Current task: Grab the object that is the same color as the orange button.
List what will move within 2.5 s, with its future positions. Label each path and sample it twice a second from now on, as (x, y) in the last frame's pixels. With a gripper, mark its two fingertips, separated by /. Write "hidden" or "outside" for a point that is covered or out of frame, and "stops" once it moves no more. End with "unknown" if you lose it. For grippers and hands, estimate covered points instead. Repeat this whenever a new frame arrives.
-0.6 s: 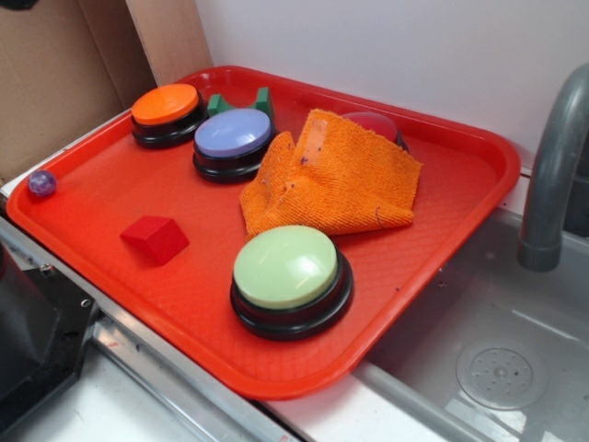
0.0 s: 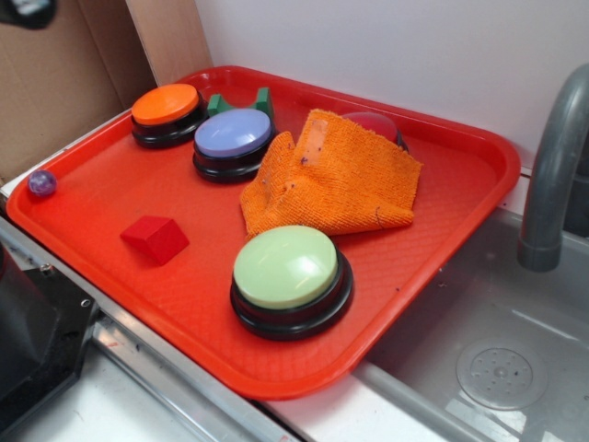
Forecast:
robot's right gripper: outside/(44, 16) (151, 97)/(224, 92) (262, 175)/(334, 165) (282, 216)/(351, 206) (292, 222)/(334, 217) (294, 214)/(317, 214)

